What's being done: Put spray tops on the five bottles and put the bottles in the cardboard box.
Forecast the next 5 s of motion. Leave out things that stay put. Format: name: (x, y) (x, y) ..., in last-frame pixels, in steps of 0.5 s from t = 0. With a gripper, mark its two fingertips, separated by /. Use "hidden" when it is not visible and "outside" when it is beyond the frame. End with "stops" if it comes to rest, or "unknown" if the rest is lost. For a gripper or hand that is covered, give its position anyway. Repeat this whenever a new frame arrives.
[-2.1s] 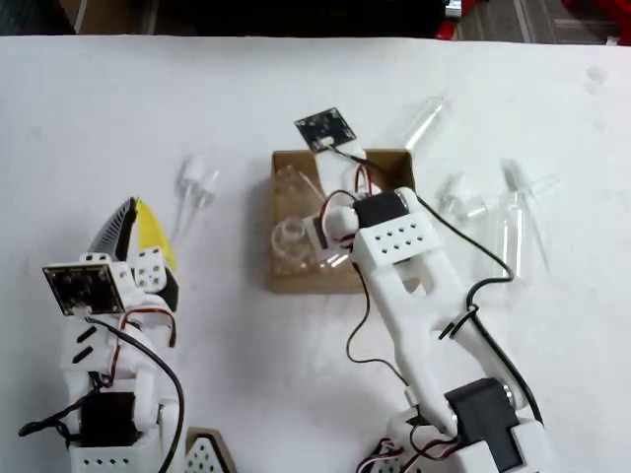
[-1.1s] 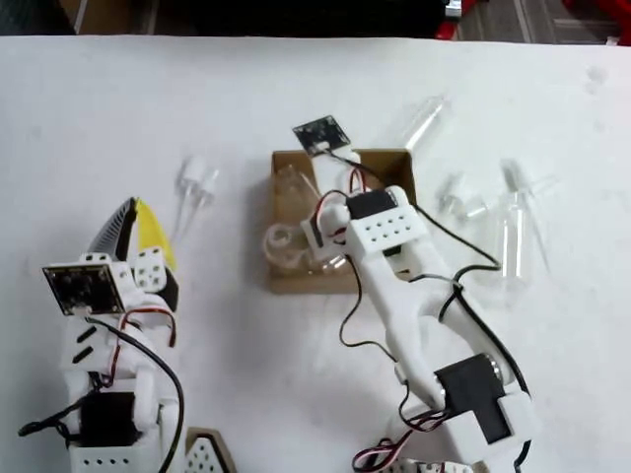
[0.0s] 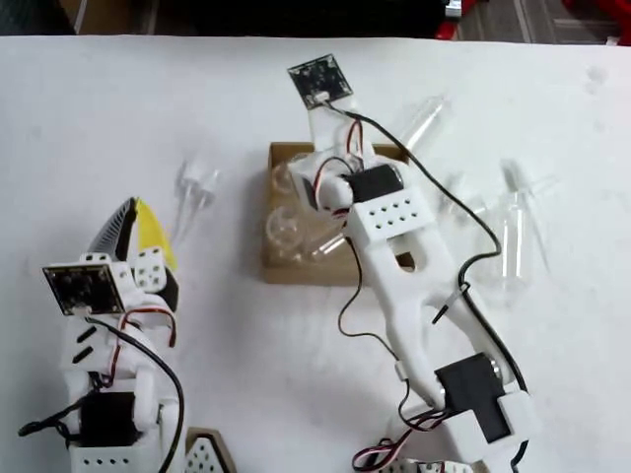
clear plastic bottle: (290, 178) (289, 171) (289, 168) (289, 167) (290, 166) stops
clear plastic bottle: (341, 235) (341, 231) (343, 231) (343, 230) (343, 230) (347, 229) (350, 227) (351, 211) (358, 188) (359, 176) (345, 177)
right gripper: (317, 168)/(335, 161) (301, 158)/(320, 151) (295, 155)/(314, 148) (337, 171)/(356, 176) (379, 187)/(397, 204) (379, 188)/(395, 204) (380, 187)/(393, 202) (382, 168)/(394, 180) (375, 138)/(392, 145) (359, 124)/(381, 124) (330, 142)/(353, 138)

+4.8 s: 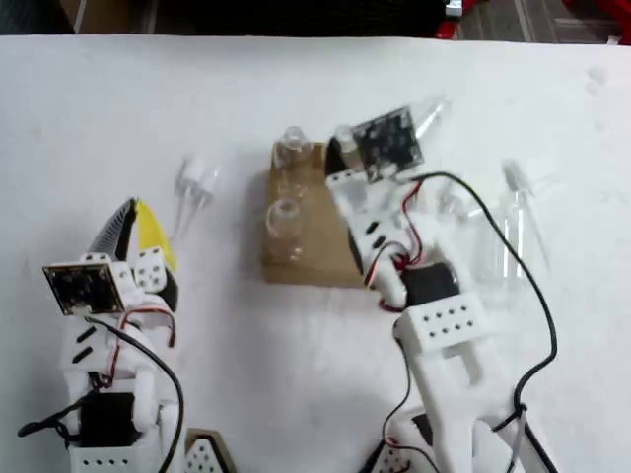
clear plastic bottle: (348, 171) (339, 186) (336, 195) (341, 200) (343, 202) (345, 203) stops
clear plastic bottle: (420, 127) (420, 127) (420, 127) (420, 127) (420, 127) hidden hidden hidden hidden (461, 129) (488, 135)
right gripper: (332, 137)/(357, 132) (325, 151)/(348, 146) (324, 164)/(347, 158) (330, 166)/(359, 157) (367, 134)/(402, 130) (388, 120)/(420, 123) (405, 112)/(433, 121) (417, 110)/(441, 123) (425, 117)/(443, 130) (454, 115)/(475, 129) (479, 130)/(505, 139)

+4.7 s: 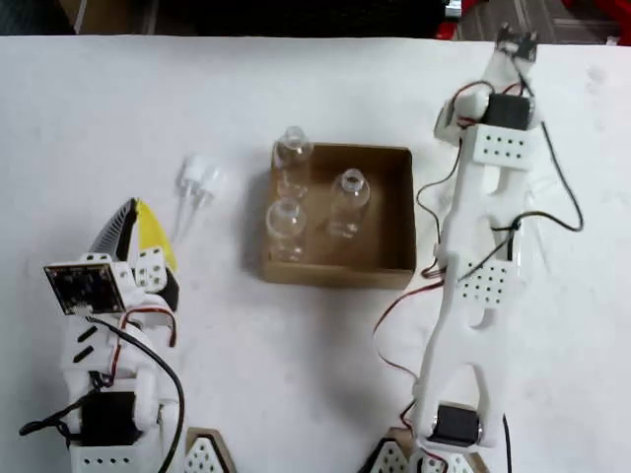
clear plastic bottle: (467, 128) (502, 139) (498, 181) (464, 240) (469, 251) (469, 253) (470, 255) stops
right gripper: (459, 113)/(482, 126) (493, 140)/(521, 148) (489, 196)/(519, 197) (453, 260)/(483, 257) (452, 268)/(484, 266) (453, 267)/(485, 265) (453, 266)/(486, 264) (453, 268)/(485, 266) (445, 272)/(482, 270) (442, 273)/(474, 271) (446, 270)/(473, 268)

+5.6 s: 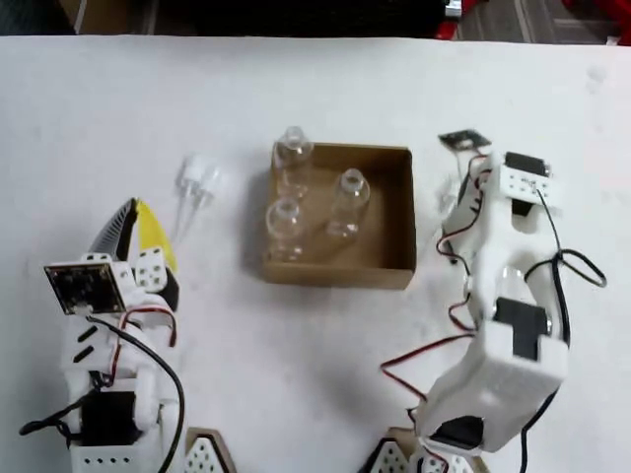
clear plastic bottle: (478, 256) (463, 225) (431, 191) (408, 163) (400, 148) (394, 144) (390, 151) (388, 158) (389, 159) (391, 162) (391, 164)
right gripper: (454, 263)/(477, 262) (456, 193)/(482, 192) (432, 141)/(459, 141) (407, 113)/(434, 113) (400, 99)/(425, 99) (395, 95)/(419, 97) (388, 103)/(412, 105) (386, 108)/(410, 110) (390, 107)/(420, 110) (398, 94)/(426, 100) (399, 99)/(425, 105)

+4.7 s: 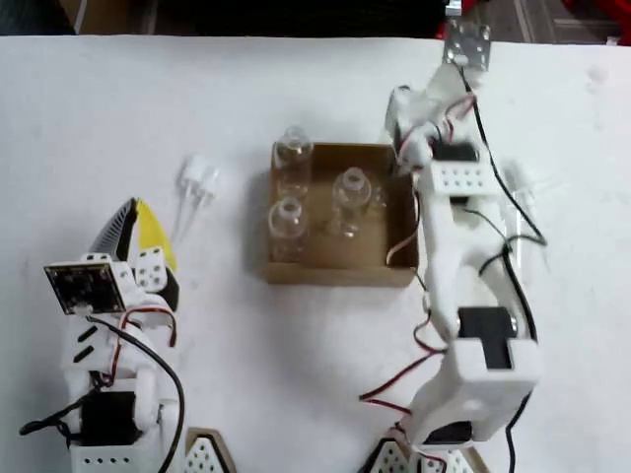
clear plastic bottle: (391, 164) (391, 164) (391, 164) (391, 165) (388, 170) (384, 178) (383, 179) (380, 180) (380, 180) (377, 179) (374, 173)
right gripper: (401, 89)/(429, 96) (397, 106)/(423, 111) (400, 112)/(424, 116) (401, 120)/(425, 124) (403, 121)/(427, 125) (406, 115)/(430, 119) (401, 124)/(428, 126) (379, 142)/(407, 142) (372, 156)/(400, 154) (371, 158)/(394, 156) (368, 151)/(389, 149)

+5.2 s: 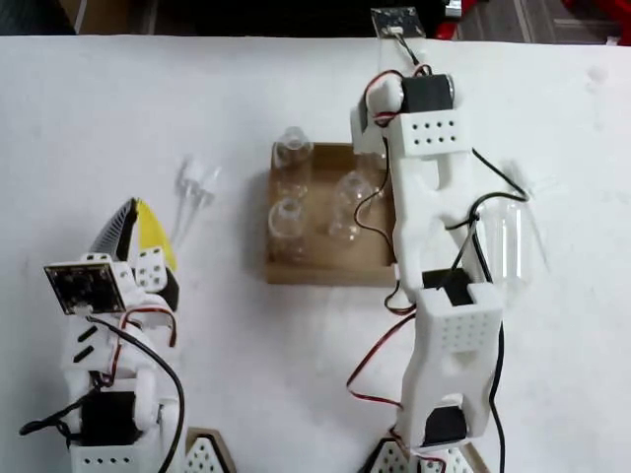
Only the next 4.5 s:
clear plastic bottle: (373, 170) (381, 166) (388, 163) stops
right gripper: (367, 147)/(387, 145) (377, 141)/(398, 140) (386, 136)/(407, 136) (387, 137)/(408, 137) (386, 140)/(412, 140) (429, 150)/(456, 152) (483, 162)/(511, 166) (509, 176)/(537, 180) (498, 190)/(525, 192) (497, 196)/(519, 198)

